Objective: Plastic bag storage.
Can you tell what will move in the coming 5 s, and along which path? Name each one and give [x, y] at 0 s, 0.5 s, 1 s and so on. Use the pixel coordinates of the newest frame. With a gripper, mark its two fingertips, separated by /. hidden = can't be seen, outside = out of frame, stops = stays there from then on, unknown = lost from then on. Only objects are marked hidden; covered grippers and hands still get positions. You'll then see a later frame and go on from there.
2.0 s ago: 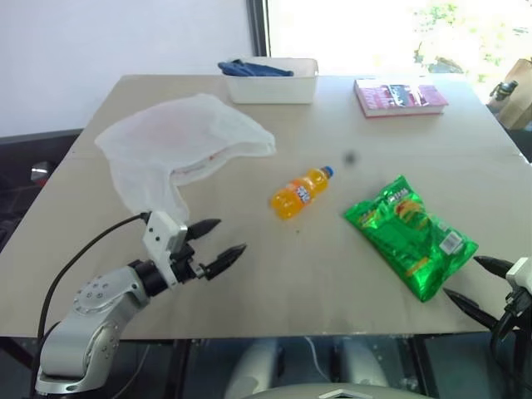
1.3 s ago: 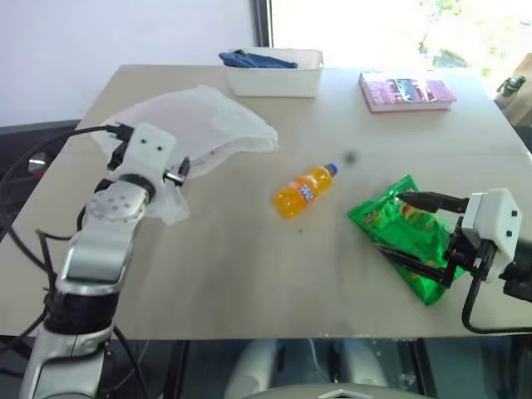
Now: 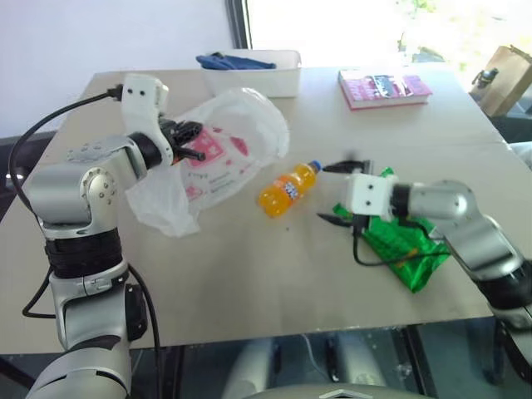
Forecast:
white plastic bag with red print: [209, 160] [193, 157] [198, 162] [213, 155] [233, 147] [240, 145] [237, 150] [234, 155] [245, 154] [258, 156] [258, 158]
orange soda bottle: [288, 190] [285, 189] [281, 187] [277, 177] [270, 164] [258, 164] [235, 176] [212, 187] [213, 189] [223, 190] [223, 192]
green snack packet: [396, 230] [395, 230] [391, 230] [390, 229] [389, 228] [388, 227] [385, 225] [382, 223] [380, 218] stops
left gripper: [199, 125]/[203, 127] [162, 113]/[166, 116] [165, 120]/[170, 123] [190, 119]/[193, 122] [221, 120]/[224, 123] [242, 128]/[245, 130] [233, 125]/[236, 128] [224, 123]/[226, 125] [235, 123]/[237, 126] [250, 127]/[253, 130] [253, 128]/[256, 131]
right gripper: [322, 169]/[317, 214] [277, 175]/[293, 208] [271, 172]/[291, 202] [269, 166]/[278, 187] [264, 156]/[262, 172] [256, 154]/[248, 160] [257, 150]/[247, 156] [259, 147]/[245, 153] [342, 165]/[325, 176] [429, 211]/[421, 214] [407, 225]/[404, 229]

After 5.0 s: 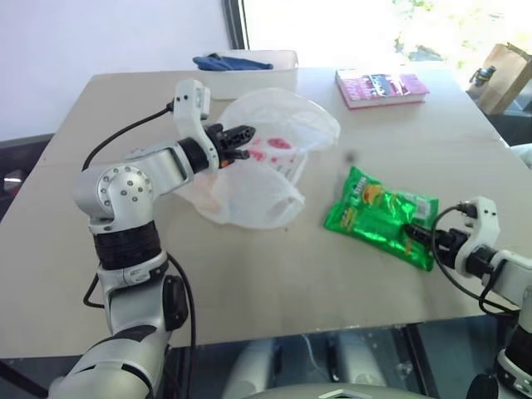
white plastic bag with red print: [258, 158] [256, 158] [247, 147] [245, 142] [248, 149] [254, 156] [253, 155] [249, 154] [249, 153] [245, 150] [245, 151]
orange soda bottle: [223, 192] [221, 192] [215, 190] [209, 190] [214, 190] [212, 190] [209, 191] [215, 190] stops
green snack packet: [383, 218] [350, 190] [308, 161] [260, 161] [296, 137] [236, 163] [239, 156] [254, 162] stops
left gripper: [253, 128]/[256, 131] [249, 124]/[251, 126] [259, 124]/[262, 126] [258, 126]/[261, 128] [235, 118]/[238, 121] [258, 114]/[261, 116] [249, 122]/[253, 125] [247, 113]/[250, 116] [249, 109]/[252, 111] [233, 103]/[248, 106] [258, 234]/[273, 263]
right gripper: [407, 225]/[404, 229] [379, 195]/[377, 197] [335, 161]/[332, 164] [283, 157]/[280, 160] [324, 131]/[322, 133] [265, 152]/[263, 155] [260, 127]/[244, 150] [322, 126]/[297, 149] [338, 110]/[320, 131] [340, 107]/[337, 111] [342, 104]/[338, 107]

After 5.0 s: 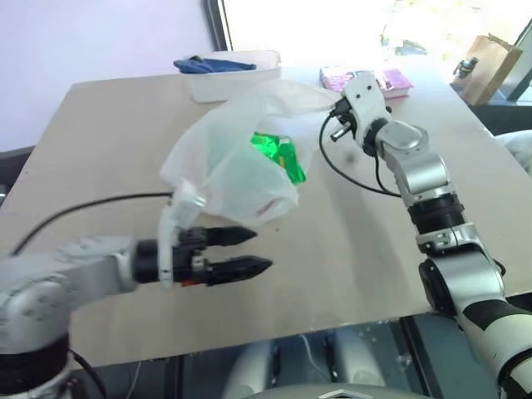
white plastic bag with red print: [245, 151] [249, 149] [250, 148] [250, 145] [248, 144] [253, 139] [262, 130] [266, 138] [266, 139] [266, 140] [265, 108]
orange soda bottle: [214, 192] [219, 190] [219, 189] [220, 188] [218, 188] [222, 189] [229, 192] [231, 190] [231, 190] [231, 190] [226, 156]
green snack packet: [254, 162] [258, 160] [259, 159] [261, 159] [260, 158] [256, 159] [248, 160] [260, 160] [260, 161] [260, 161] [272, 127]
left gripper: [258, 234]/[273, 263] [278, 188]/[305, 206] [288, 170]/[319, 181] [254, 168]/[286, 179] [255, 175]/[283, 194] [250, 156]/[258, 162] [219, 106]/[226, 109] [279, 165]/[288, 195] [301, 172]/[302, 204] [306, 191]/[308, 201] [313, 170]/[315, 175]
right gripper: [342, 104]/[338, 107] [343, 104]/[339, 107] [343, 102]/[339, 105] [335, 95]/[332, 99] [332, 93]/[329, 97] [342, 64]/[338, 68] [358, 17]/[355, 20] [342, 55]/[338, 58] [345, 62]/[342, 65] [346, 63]/[343, 67] [347, 67]/[344, 70]

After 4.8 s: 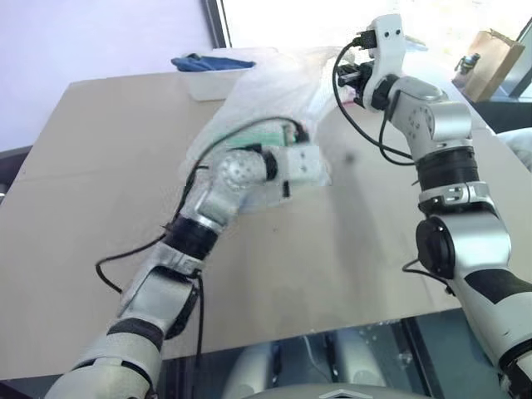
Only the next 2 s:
white plastic bag with red print: [264, 135] [266, 69] [290, 58] [312, 138] [314, 194]
orange soda bottle: [230, 185] [219, 112] [233, 101] [268, 150] [283, 167]
green snack packet: [258, 157] [293, 81] [327, 71] [335, 145] [331, 188]
left gripper: [313, 170]/[315, 175] outside outside outside [242, 185]/[245, 188]
right gripper: [347, 67]/[344, 70] outside outside outside [405, 228]/[402, 231]

